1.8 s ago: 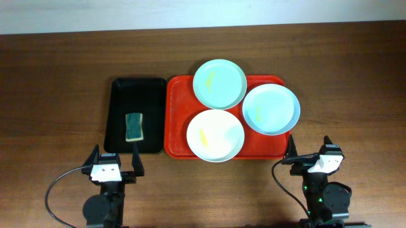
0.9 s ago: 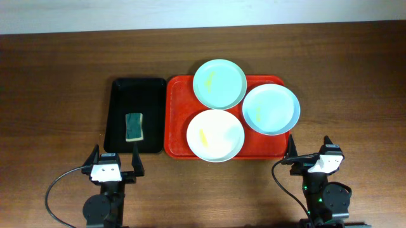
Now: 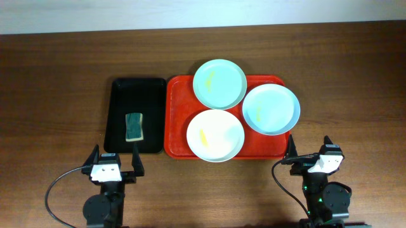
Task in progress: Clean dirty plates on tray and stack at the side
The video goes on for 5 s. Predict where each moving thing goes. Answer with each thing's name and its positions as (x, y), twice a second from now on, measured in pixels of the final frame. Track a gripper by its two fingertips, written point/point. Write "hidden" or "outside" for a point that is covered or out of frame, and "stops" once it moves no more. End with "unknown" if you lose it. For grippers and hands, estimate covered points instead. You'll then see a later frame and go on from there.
robot's left gripper: (100, 146)/(135, 144) (99, 146)/(134, 144) (109, 143)/(144, 146) (121, 144)/(155, 153) (102, 136)/(143, 147) (113, 122)/(148, 124) (133, 132)/(139, 132) (128, 132)/(144, 132) (124, 126)/(141, 125) (119, 126)/(141, 125) (119, 125)/(141, 124)
robot's right gripper: (297, 132)/(328, 139) (297, 132)/(328, 139) (291, 133)/(322, 137) (287, 134)/(318, 136) (298, 131)/(334, 128) (290, 117)/(326, 121) (263, 133)/(282, 136) (257, 138)/(258, 138) (249, 127)/(263, 128) (248, 123)/(268, 124) (254, 127)/(266, 128)

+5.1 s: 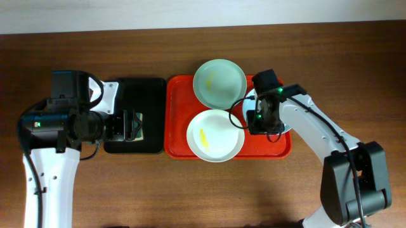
robot's left gripper: (119, 124)/(141, 124) (119, 122)/(141, 121) (124, 121)/(145, 120) (124, 121)/(146, 120) (124, 122)/(146, 120) (124, 122)/(146, 120) (123, 122)/(146, 120) (123, 122)/(146, 120) (118, 119)/(141, 117) (120, 117)/(149, 114) (129, 119)/(140, 118)
robot's right gripper: (255, 130)/(265, 130) (253, 127)/(261, 127) (250, 130)/(257, 130) (246, 130)/(254, 131) (244, 133)/(249, 133) stops

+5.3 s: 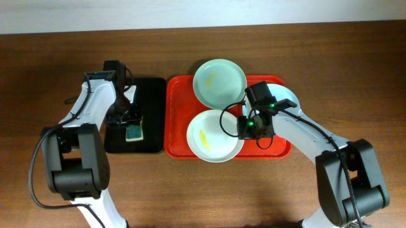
green and yellow sponge: (134, 127) (134, 127) (133, 126) (124, 104) (118, 90) (119, 92) (125, 94) (149, 95) (167, 100) (178, 110) (187, 118)
white plate: (215, 136) (215, 136) (215, 136) (215, 136) (215, 136) (214, 133) (211, 131) (206, 133) (202, 134) (203, 132) (203, 130)
robot's left gripper: (130, 125)/(140, 124) (129, 126)/(138, 125) (135, 129)/(135, 129) (119, 96)/(119, 96) (116, 90)/(116, 90) (116, 90)/(116, 90) (122, 95)/(122, 95) (137, 97)/(137, 97) (174, 99)/(174, 99) (186, 113)/(186, 113) (190, 122)/(190, 122)
robot's right gripper: (246, 133)/(246, 133) (246, 133)/(246, 133) (246, 133)/(246, 133) (246, 132)/(246, 132) (246, 132)/(246, 132) (245, 131)/(245, 131) (243, 126)/(243, 126) (242, 131)/(242, 131) (226, 140)/(226, 140) (232, 137)/(232, 137) (234, 136)/(234, 136)

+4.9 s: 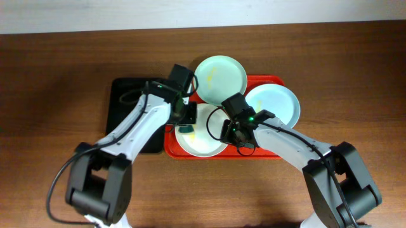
green and yellow sponge: (187, 118) (189, 121) (189, 124) (194, 125) (198, 122) (192, 120) (193, 128) (200, 130) (201, 127) (196, 126) (192, 129)
robot's left gripper: (188, 121)/(188, 121) (191, 122)/(191, 122) (191, 127)/(191, 127) (197, 127)/(197, 127) (208, 127)/(208, 127) (194, 121)/(194, 121) (194, 132)/(194, 132) (202, 134)/(202, 134) (212, 132)/(212, 132) (192, 122)/(192, 122) (193, 130)/(193, 130)

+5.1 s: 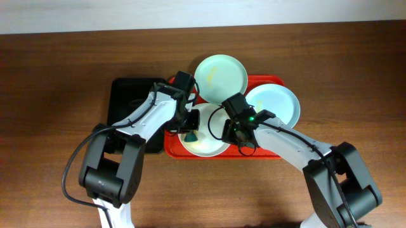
green and yellow sponge: (191, 129) (196, 136) (197, 134) (192, 125) (191, 122) (202, 124) (212, 125) (183, 105) (140, 112) (118, 120) (118, 124)
robot's left gripper: (192, 131)/(192, 131) (199, 139)/(199, 139) (197, 135)/(197, 135) (188, 122)/(188, 122) (189, 120)/(189, 120) (202, 122)/(202, 122) (218, 130)/(218, 130) (186, 102)/(186, 102) (127, 110)/(127, 110) (121, 121)/(121, 121) (114, 120)/(114, 120)

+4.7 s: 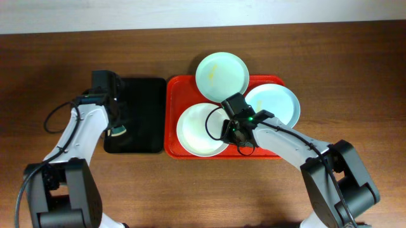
white plate: (204, 130) (202, 130) (197, 129) (187, 101) (165, 85) (150, 75) (132, 64) (131, 58) (134, 59) (152, 78) (161, 80)
robot's left gripper: (114, 122)/(114, 122) (116, 123)/(116, 123) (116, 123)/(116, 123) (116, 123)/(116, 123) (122, 120)/(122, 120) stops
robot's right gripper: (232, 134)/(236, 136) (233, 135)/(233, 135) (230, 131)/(230, 131) (218, 103)/(218, 103) (192, 87)/(192, 87) (185, 75)/(185, 75) (165, 58)/(165, 57) (162, 54)/(162, 54) (168, 54)/(168, 54) (184, 76)/(184, 76) (203, 73)/(203, 73)

